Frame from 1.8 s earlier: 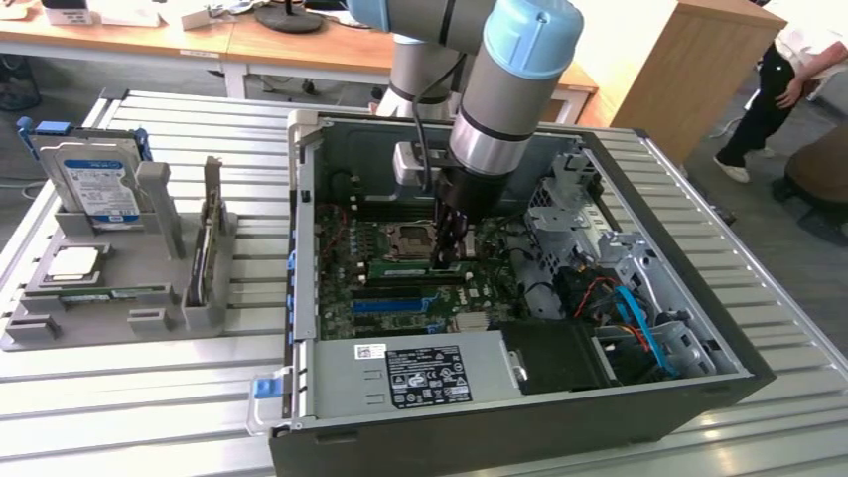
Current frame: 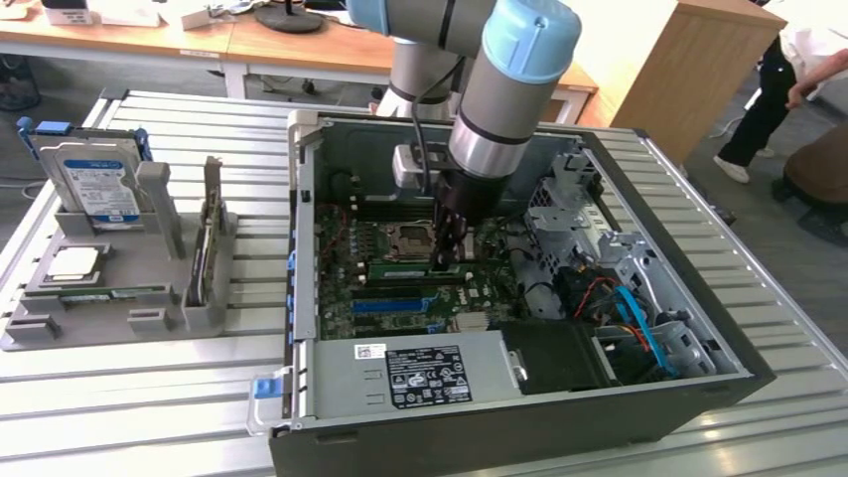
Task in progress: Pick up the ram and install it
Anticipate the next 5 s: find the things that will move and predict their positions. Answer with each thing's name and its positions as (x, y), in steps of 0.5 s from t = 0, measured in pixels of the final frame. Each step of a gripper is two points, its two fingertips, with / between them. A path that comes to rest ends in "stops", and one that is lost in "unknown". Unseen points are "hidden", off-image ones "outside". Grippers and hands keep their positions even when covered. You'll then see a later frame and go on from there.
black robot gripper: (440, 272)/(440, 266) (440, 272)/(440, 267) (440, 273)/(440, 268) (440, 274)/(440, 268) (440, 274)/(440, 269) (441, 276)/(439, 265) (441, 278)/(439, 262) (443, 271)/(440, 254) (446, 261)/(443, 245) (449, 252)/(445, 235) (452, 242)/(447, 226)

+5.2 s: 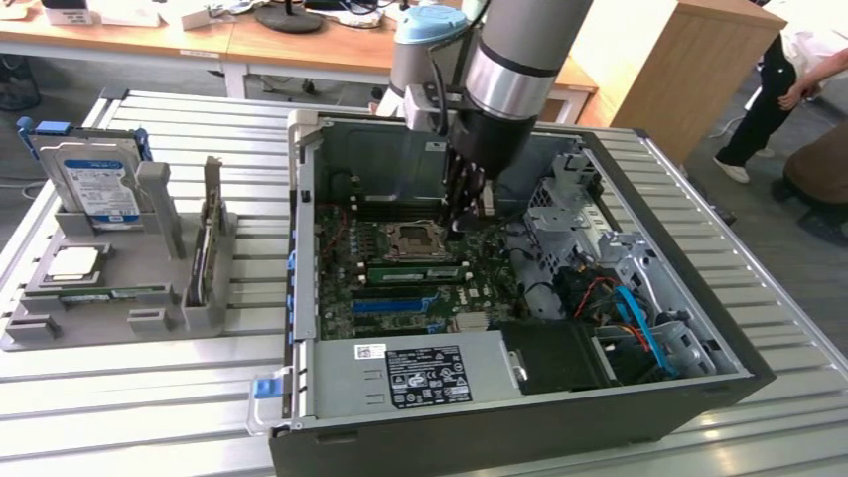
black robot gripper: (453, 238)/(448, 223) (454, 231)/(449, 215) (456, 224)/(451, 208) (457, 220)/(452, 204) (457, 219)/(452, 203) (457, 217)/(453, 204) (457, 216)/(454, 205) stops

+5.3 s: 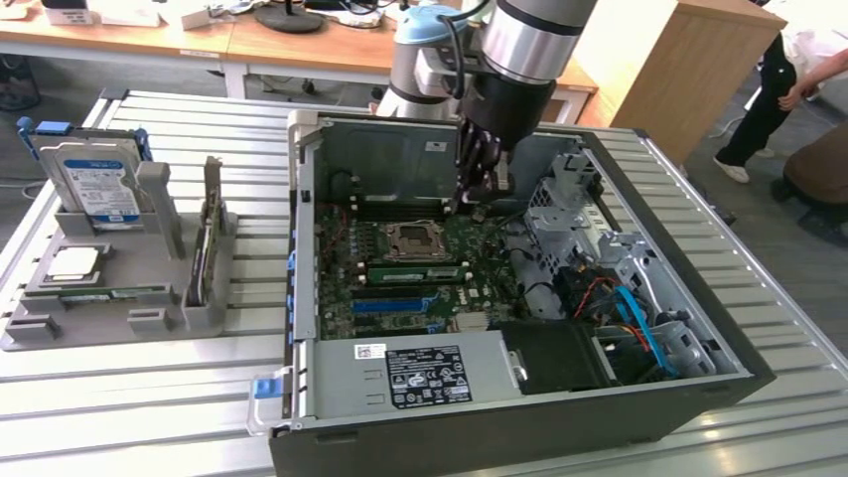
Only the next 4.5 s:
black robot gripper: (462, 213)/(461, 208) (465, 215)/(464, 209) (468, 215)/(467, 209) (472, 215)/(471, 210) (477, 216)/(476, 211) (478, 217)/(476, 211) (478, 219)/(476, 214) (476, 224)/(475, 219) (475, 229)/(474, 224) (474, 232)/(473, 227)

